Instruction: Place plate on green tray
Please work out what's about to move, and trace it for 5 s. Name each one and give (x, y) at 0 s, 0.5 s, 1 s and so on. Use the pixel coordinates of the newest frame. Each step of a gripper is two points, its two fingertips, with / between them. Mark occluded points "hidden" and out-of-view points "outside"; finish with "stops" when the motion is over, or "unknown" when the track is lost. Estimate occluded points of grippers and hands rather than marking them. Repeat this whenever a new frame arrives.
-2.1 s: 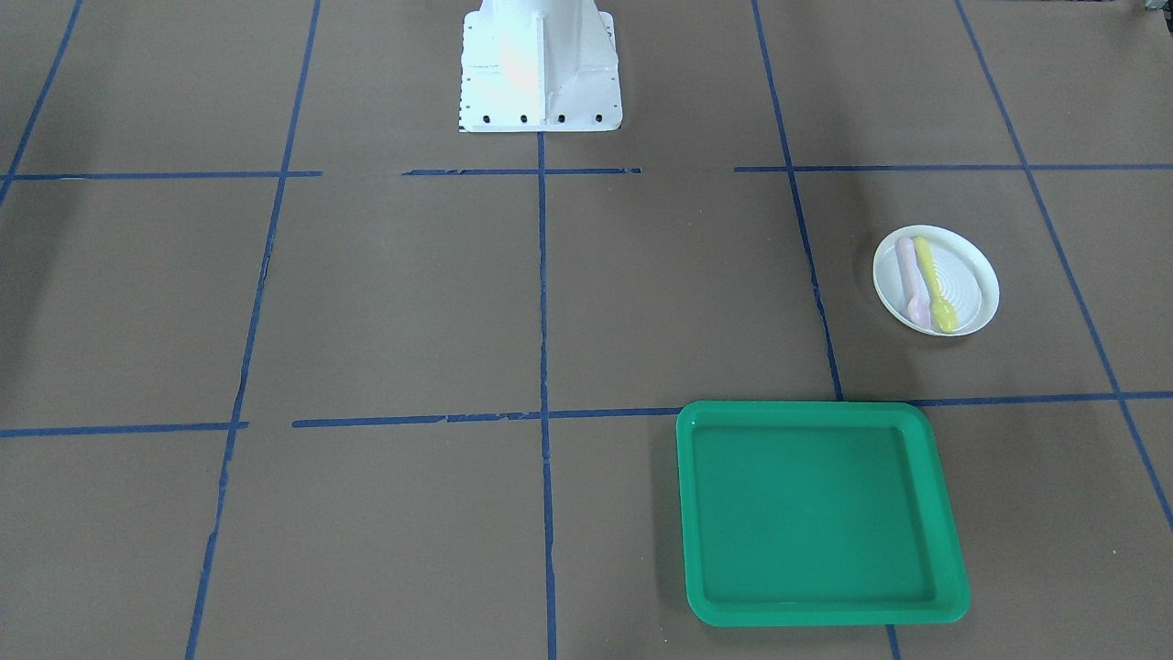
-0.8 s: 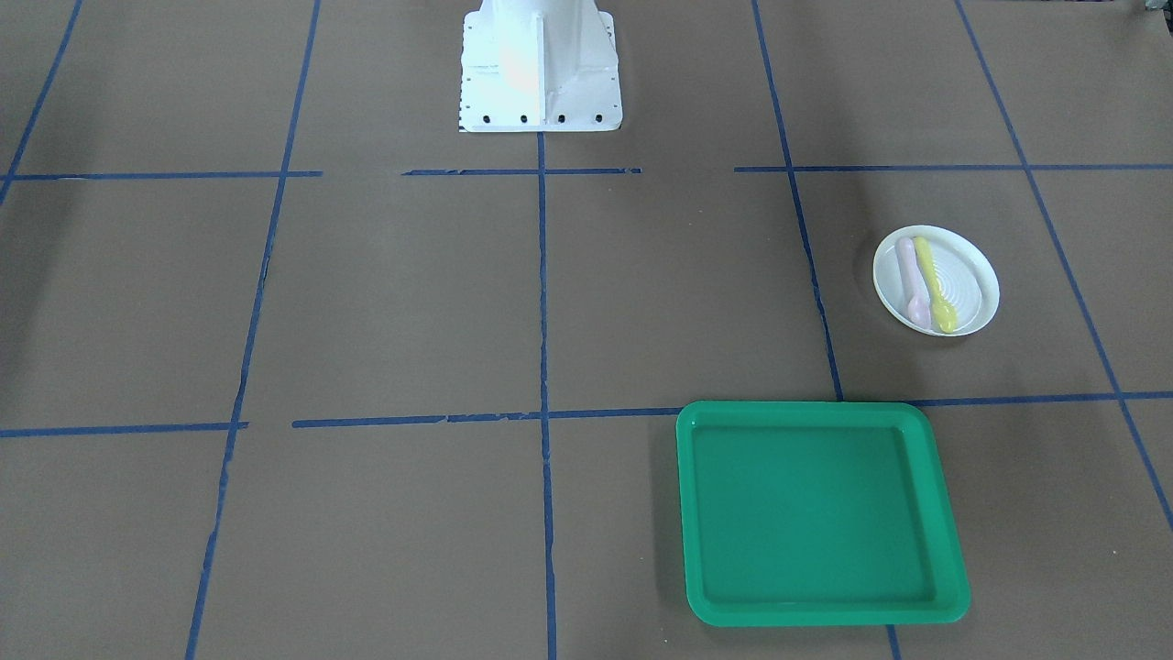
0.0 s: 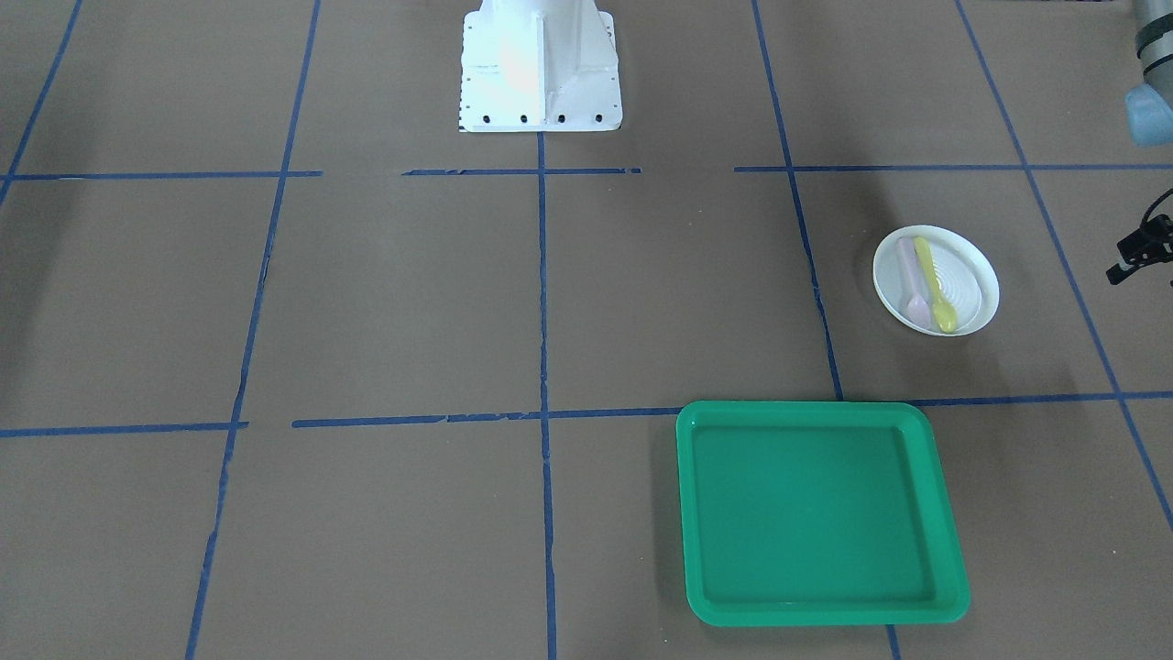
white plate: (937, 280) (937, 280) (937, 280) (937, 280) (935, 280) (930, 279) (932, 278) (943, 276) (953, 287) (962, 340) (970, 392)
yellow spoon: (935, 286) (935, 286) (935, 286) (935, 286) (933, 286) (928, 285) (930, 283) (940, 281) (949, 291) (958, 344) (967, 397)
pink spoon: (913, 284) (913, 284) (913, 284) (913, 284) (911, 284) (908, 283) (909, 282) (919, 280) (927, 291) (935, 344) (943, 397)
robot's left gripper: (1171, 289)/(1113, 280) (1072, 300)/(1017, 287) (1043, 297)/(989, 284) (1000, 299)/(947, 287) (989, 297)/(937, 284) (987, 289)/(944, 276) (972, 283)/(959, 279) (976, 282)/(974, 282) (1018, 277)/(1016, 276) (1033, 304)/(1031, 304) (1039, 373)/(1038, 373)

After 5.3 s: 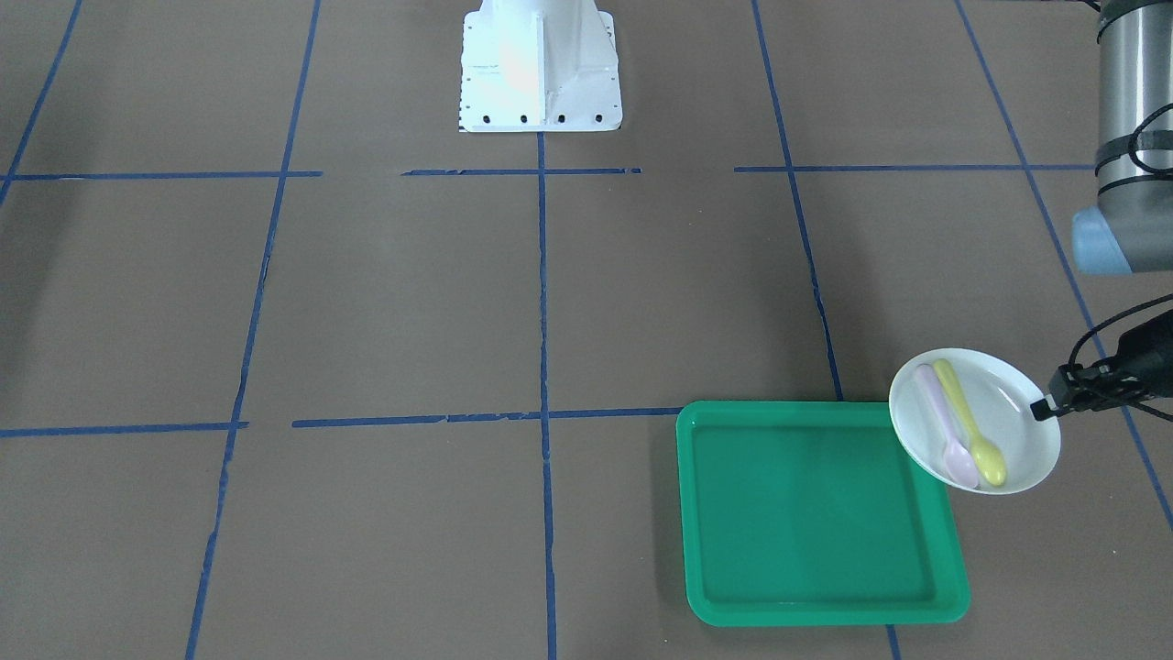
white plate: (975, 422) (950, 476) (864, 485) (835, 487) (825, 493) (814, 500) stops
yellow spoon: (971, 427) (945, 480) (861, 489) (834, 491) (822, 496) (810, 504) (816, 504) (822, 503) stops
pink spoon: (948, 427) (921, 487) (838, 493) (808, 494) (797, 500) (786, 508) stops
robot's left gripper: (1037, 415)/(1035, 415) (1016, 463)/(1014, 463) (921, 474)/(919, 474) (895, 475)/(893, 475) (888, 484)/(886, 483) (888, 487)/(881, 486) (919, 488)/(874, 483) (975, 427)/(922, 420) (1070, 389)/(1008, 379) outside/(1118, 295) outside/(1144, 233)

